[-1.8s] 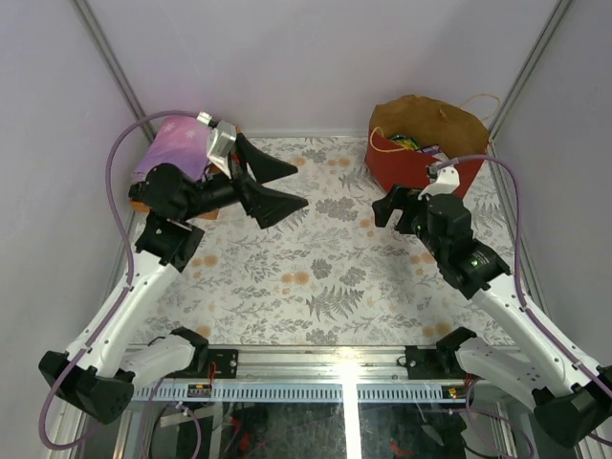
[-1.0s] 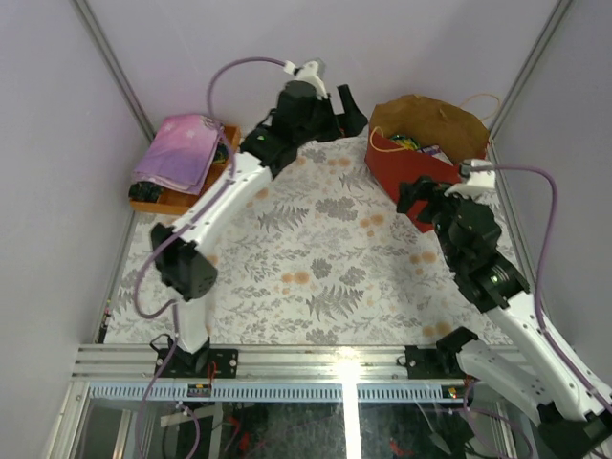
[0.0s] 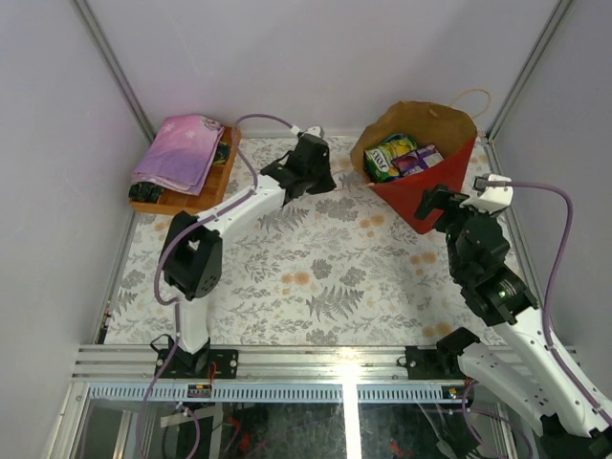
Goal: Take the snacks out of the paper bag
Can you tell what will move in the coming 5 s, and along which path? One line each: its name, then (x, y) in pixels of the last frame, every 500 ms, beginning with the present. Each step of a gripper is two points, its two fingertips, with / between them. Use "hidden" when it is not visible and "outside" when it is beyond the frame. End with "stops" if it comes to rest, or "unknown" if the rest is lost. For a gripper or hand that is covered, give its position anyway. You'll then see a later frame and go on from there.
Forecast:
red paper bag: (417, 161) (389, 176) (367, 189) (367, 189) (367, 189) (362, 194) (358, 199) stops
purple snack packet: (419, 162) (382, 180) (352, 194) (352, 194) hidden (321, 228) stops
green and yellow snack packet: (389, 157) (369, 165) (352, 172) (352, 172) hidden hidden hidden hidden hidden hidden hidden
robot's left gripper: (333, 184)/(333, 184) (304, 225)/(304, 225) (287, 221)/(315, 213) (285, 211)/(314, 204) (273, 179)/(302, 170) (240, 207)/(265, 192) (244, 211)/(268, 195) (272, 222)/(297, 209) (282, 210)/(307, 197) (284, 204)/(309, 191) (269, 211)/(293, 197)
robot's right gripper: (424, 188)/(462, 197) (409, 190)/(447, 197) (381, 191)/(416, 191) (344, 205)/(379, 195) (353, 201)/(370, 194) (334, 235)/(335, 234) (300, 239)/(330, 211) (344, 157)/(372, 153) (353, 177)/(370, 176) (388, 160)/(412, 162) (384, 176)/(396, 179)

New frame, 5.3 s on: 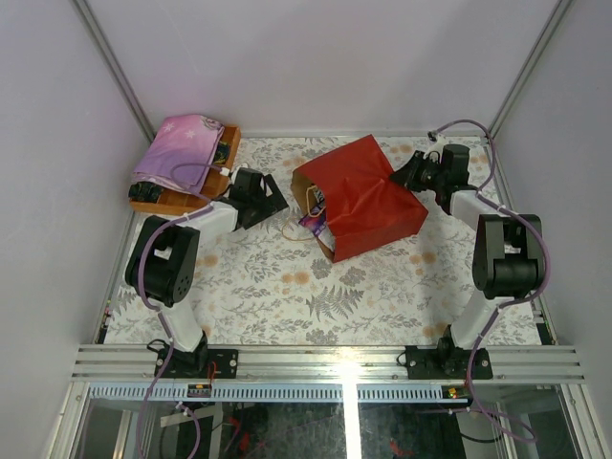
red paper bag: (359, 198) (373, 188) (406, 162) stops
purple snack packet: (321, 229) (335, 217) (374, 190) stops
green and yellow snack packet: (325, 197) (341, 184) (375, 161) (374, 162) (374, 162) hidden hidden hidden (373, 164) stops
robot's left gripper: (263, 219)/(288, 204) (264, 218)/(288, 204) (273, 216)/(297, 203) (300, 157)/(329, 152) (287, 182)/(316, 177) (274, 194)/(300, 183) (275, 194)/(301, 183) (276, 196)/(302, 185) (279, 198)/(304, 187) (279, 204)/(304, 193) (280, 204)/(305, 194)
robot's right gripper: (389, 177)/(390, 178) (407, 167)/(407, 168) (436, 132)/(437, 133) (438, 111)/(455, 122) (362, 120)/(382, 119) (362, 144)/(373, 144) (393, 99)/(409, 99) (395, 145)/(409, 145) (416, 132)/(437, 135) (431, 160)/(447, 167) (451, 137)/(469, 145)

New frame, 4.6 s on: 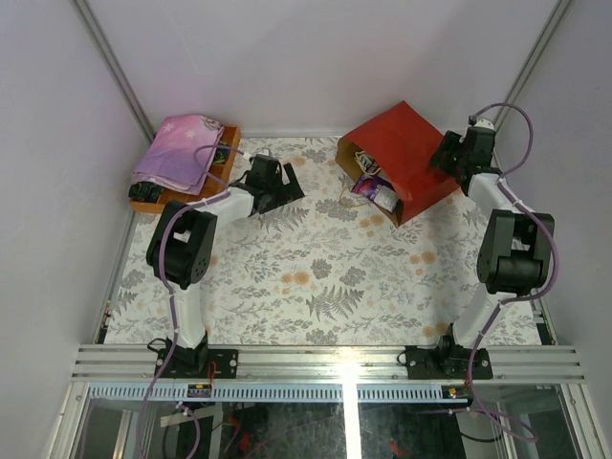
robot's left gripper: (279, 205)/(303, 194) (280, 204)/(305, 194) (281, 205)/(306, 194) (282, 205)/(307, 195) (282, 203)/(307, 193) (287, 207)/(313, 197) (283, 216)/(309, 206) (273, 214)/(299, 204) (278, 213)/(305, 204) (317, 195)/(346, 194) (344, 193)/(364, 193)
robot's right gripper: (431, 157)/(449, 165) (456, 140)/(473, 148) (453, 149)/(469, 158) (457, 140)/(473, 149) (450, 153)/(465, 162) (358, 148)/(386, 140) (352, 172)/(374, 164) (349, 170)/(359, 166) (355, 165)/(355, 165) (367, 155)/(367, 155) (370, 153)/(370, 153)

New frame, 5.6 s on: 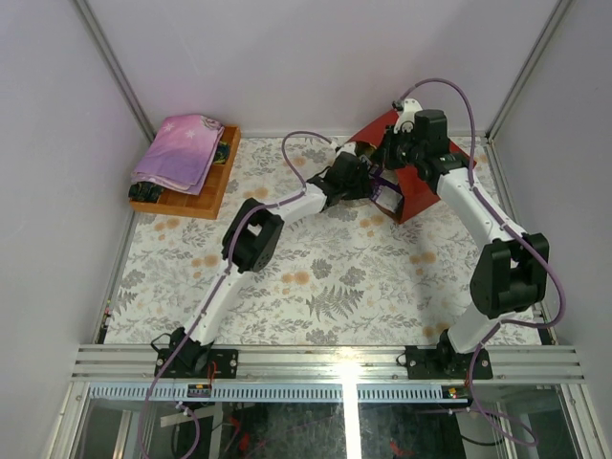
purple snack packet: (382, 193) (370, 199) (301, 194) (277, 192) (274, 191) (277, 184) (273, 168) (264, 153) (258, 151) (253, 150) (253, 150)
robot's left gripper: (358, 191)/(370, 189) (353, 201)/(353, 201) (280, 183)/(287, 180) (255, 189)/(260, 186) (270, 182)/(271, 181) (275, 180)/(275, 180) (269, 166)/(269, 166) (251, 144)/(251, 144) (230, 146)/(230, 146) (220, 143)/(229, 121) (326, 176)/(349, 164)
robot's right gripper: (372, 156)/(372, 156) (374, 155)/(374, 155) (373, 154)/(373, 154) (372, 155)/(372, 155) (372, 155)/(372, 155) (370, 157)/(370, 157) (368, 157)/(369, 157) (363, 160)/(363, 160) (360, 157)/(360, 157) (363, 175)/(364, 175) (361, 155)/(361, 155)

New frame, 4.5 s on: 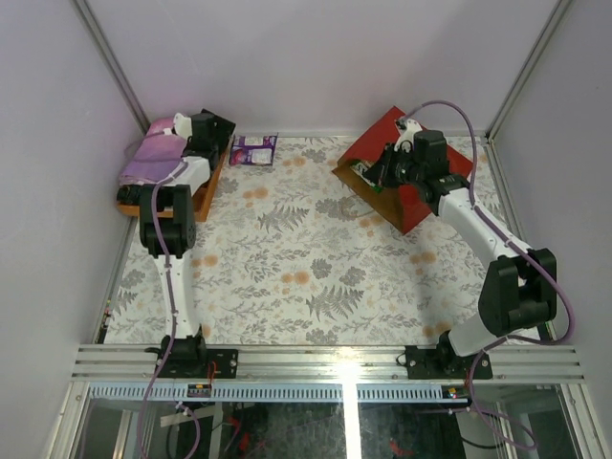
green and yellow snack packet: (373, 171) (373, 171) (373, 171) (374, 171) hidden hidden hidden (378, 173) (369, 179) (361, 191) (361, 191)
robot's left gripper: (222, 144)/(231, 121) (327, 177)/(350, 166) (349, 188)/(364, 183) (367, 189)/(380, 184) (367, 185)/(382, 178) (371, 184)/(385, 175) (363, 189)/(378, 178) (367, 184)/(371, 181) (356, 189)/(356, 189) (327, 196)/(334, 192) (326, 200)/(351, 193)
robot's right gripper: (363, 174)/(364, 174) (361, 155)/(361, 155) (359, 155)/(359, 155) (359, 155)/(359, 155) (359, 154)/(359, 154) (360, 154)/(360, 154) (358, 153)/(358, 153) (358, 154)/(358, 154) (358, 152)/(358, 152) stops

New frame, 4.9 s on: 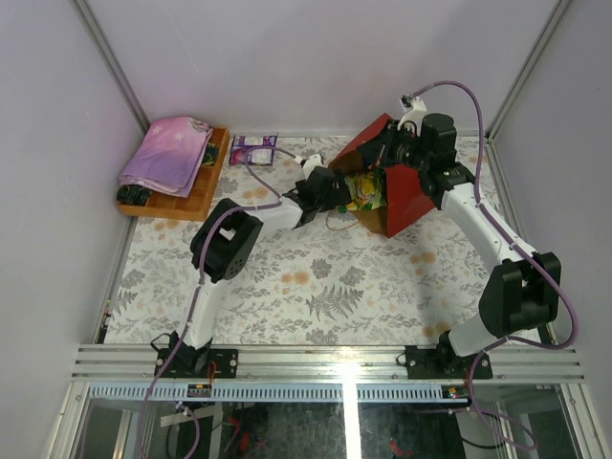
green and yellow snack packet: (361, 191) (361, 191) (337, 197) (265, 201) (257, 186) stops
robot's left gripper: (323, 202)/(348, 194) (339, 200)/(348, 198) (324, 202)/(324, 202) (253, 206)/(253, 206) (225, 198)/(250, 184) (237, 187)/(264, 173) (310, 209)/(337, 208) stops

